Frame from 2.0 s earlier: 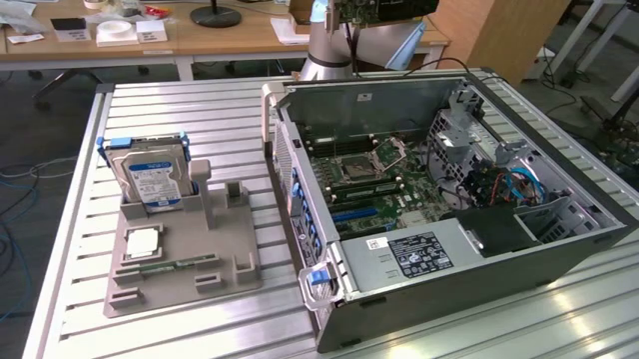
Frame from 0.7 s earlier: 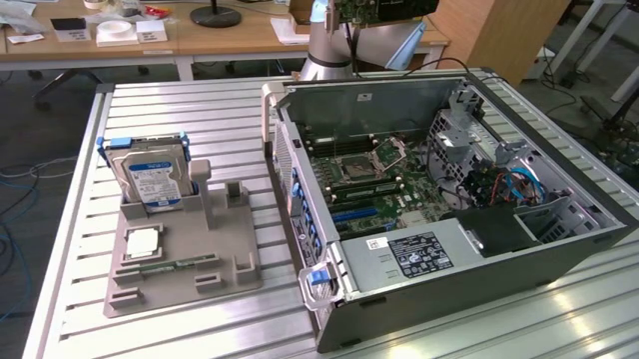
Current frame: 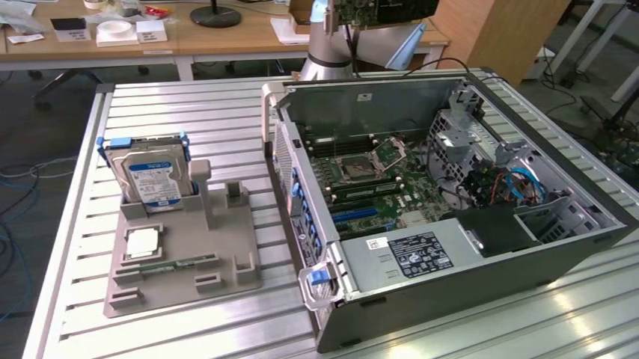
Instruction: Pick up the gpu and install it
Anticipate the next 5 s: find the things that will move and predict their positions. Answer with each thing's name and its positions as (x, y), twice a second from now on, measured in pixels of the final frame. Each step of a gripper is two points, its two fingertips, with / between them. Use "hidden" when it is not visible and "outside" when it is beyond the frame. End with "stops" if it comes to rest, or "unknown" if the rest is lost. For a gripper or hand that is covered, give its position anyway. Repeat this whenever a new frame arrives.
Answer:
graphics card: (383, 7) (385, 9) (386, 11) (386, 13) (387, 14) (387, 17) (387, 21) (387, 26) (386, 32) (384, 39) (383, 44)
gripper: outside/(394, 1) outside/(395, 4) (393, 1)/(398, 6) (392, 4)/(397, 9) (392, 4)/(397, 9) (393, 7)/(398, 12) (394, 13)/(399, 18) (392, 19)/(397, 25) (391, 26)/(395, 32) (389, 32)/(394, 38) (388, 38)/(392, 44)

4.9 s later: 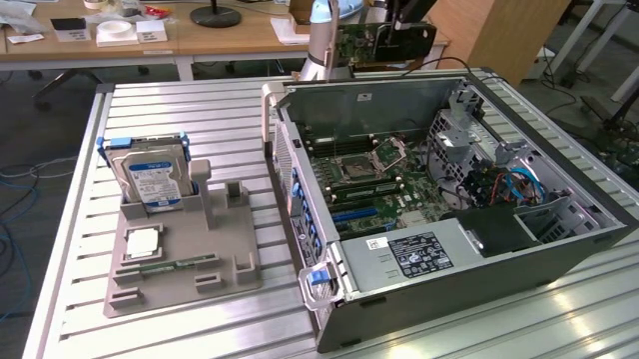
graphics card: (383, 44) (383, 46) (383, 49) (385, 51) (386, 51) (386, 52) (386, 55) (386, 59) (385, 62) (384, 66) (383, 70)
gripper: (388, 37)/(392, 43) (387, 41)/(391, 47) (387, 42)/(392, 48) (389, 43)/(393, 49) (391, 44)/(395, 51) (391, 43)/(395, 51) (392, 44)/(396, 52) (391, 50)/(395, 58) (390, 56)/(394, 64) (388, 61)/(392, 69) (388, 62)/(392, 70)

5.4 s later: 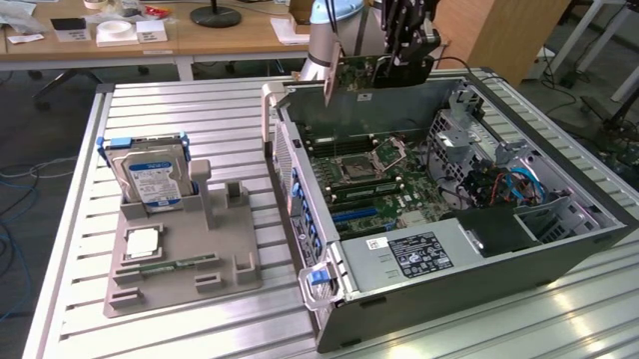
graphics card: (382, 73) (382, 77) (382, 81) (383, 86) (383, 91) (383, 97) (383, 100) (383, 102) (384, 103) (384, 105) (385, 109)
gripper: (387, 66)/(391, 74) (387, 71)/(391, 78) (387, 75)/(392, 82) (387, 81)/(391, 88) (389, 86)/(394, 94) (389, 91)/(393, 98) (388, 95)/(392, 102) (388, 96)/(393, 104) (391, 96)/(395, 104) (390, 98)/(395, 106) (391, 103)/(395, 111)

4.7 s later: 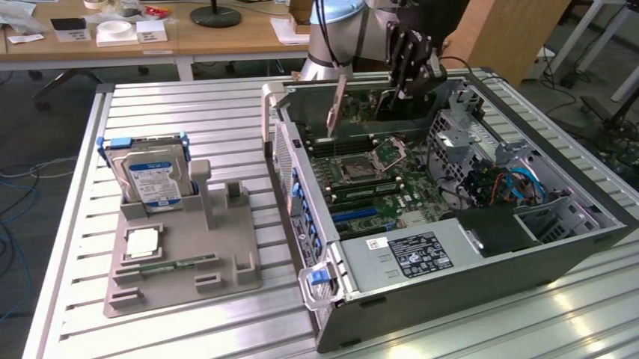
graphics card: (384, 106) (385, 112) (386, 119) (387, 126) (387, 132) (387, 135) (387, 138) (388, 142) (388, 146) stops
gripper: (391, 100)/(395, 107) (391, 106)/(395, 113) (394, 114)/(398, 121) (396, 121)/(400, 129) (395, 125)/(399, 133) (394, 129)/(399, 137) (395, 131)/(399, 139) (397, 137)/(402, 145) (396, 141)/(401, 149) stops

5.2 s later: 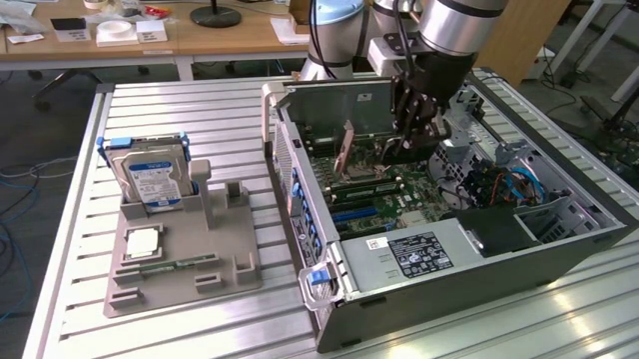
graphics card: (387, 151) (387, 153) (387, 155) (387, 158) (388, 160) (388, 163) (387, 166) (386, 169) (385, 171) (384, 174) (384, 177)
gripper: (395, 145)/(400, 153) (395, 148)/(399, 156) (396, 151)/(401, 159) (396, 152)/(401, 160) (398, 154)/(402, 162) (398, 157)/(402, 165) (397, 160)/(401, 168) (396, 163)/(400, 171) (396, 164)/(400, 172) (396, 167)/(400, 175) (394, 171)/(399, 179)

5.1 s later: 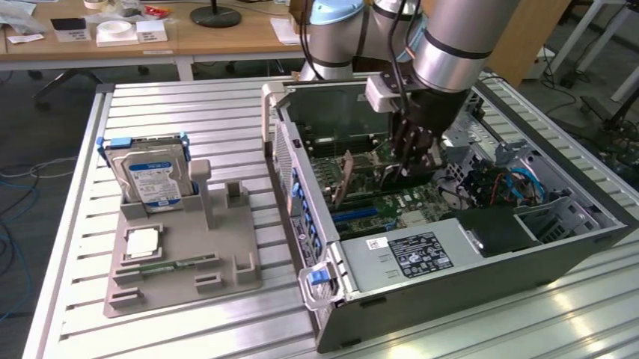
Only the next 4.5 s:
graphics card: (383, 177) (383, 179) (381, 182) (380, 183) (378, 185) (376, 185) stops
gripper: (394, 172)/(399, 180) (393, 173)/(398, 181) (391, 175)/(395, 183) (390, 177)/(394, 185) (388, 177)/(392, 185) (386, 177)/(390, 185) stops

